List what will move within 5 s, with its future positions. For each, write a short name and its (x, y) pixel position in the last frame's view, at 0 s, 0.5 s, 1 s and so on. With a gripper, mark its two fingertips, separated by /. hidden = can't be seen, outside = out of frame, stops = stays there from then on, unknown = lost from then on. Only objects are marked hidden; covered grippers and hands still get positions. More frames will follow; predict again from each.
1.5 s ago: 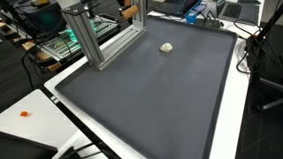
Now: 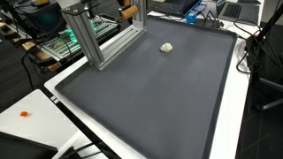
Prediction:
wooden dough roller: (128, 10) (128, 10) (130, 8) (137, 5) (150, 5) (152, 9) (161, 20) (164, 27) (166, 33) (167, 38) (164, 37)
black robot gripper: outside outside outside outside outside outside (156, 3)/(163, 0) (158, 9)/(165, 6) (160, 16)/(167, 13) (162, 22)/(169, 18) (160, 21)/(167, 18)

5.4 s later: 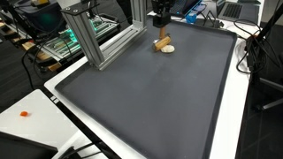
wooden dough roller: (162, 36) (166, 36) (168, 37) (169, 38) (174, 38) (179, 38) (179, 38) (176, 37) (172, 37) (164, 38) (160, 38)
black robot gripper: (158, 21)/(166, 19) (162, 21)/(168, 18) (166, 21)/(169, 17) (169, 23)/(170, 18) (174, 23)/(174, 18) (179, 24)/(178, 19) (179, 24)/(179, 19) (176, 23)/(176, 19) (172, 23)/(172, 19) (164, 24)/(165, 19) (160, 25)/(161, 20)

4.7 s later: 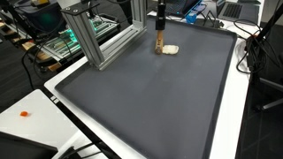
wooden dough roller: (160, 38) (160, 38) (163, 36) (167, 32) (169, 35) (170, 36) (170, 36) (170, 36) (169, 35) (168, 35) (172, 38)
black robot gripper: (160, 25)/(161, 20) (160, 24)/(161, 20) (161, 21)/(165, 17) (163, 17)/(170, 14) (164, 19)/(173, 17) (164, 20)/(174, 17) (164, 19)/(174, 18) (164, 19)/(174, 18) (164, 19)/(174, 17) (163, 19)/(173, 17) (166, 22)/(176, 19)

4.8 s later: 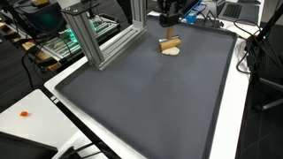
wooden dough roller: (170, 36) (175, 42) (174, 41) (172, 39) (166, 34) (165, 34) (165, 30) (162, 22) (158, 15) (151, 10) (143, 8)
black robot gripper: (165, 20)/(174, 18) (168, 24)/(179, 21) (168, 24)/(178, 21) (167, 22)/(177, 19) (163, 19)/(171, 16) (161, 19)/(169, 16) (161, 13)/(170, 10) outside outside outside outside

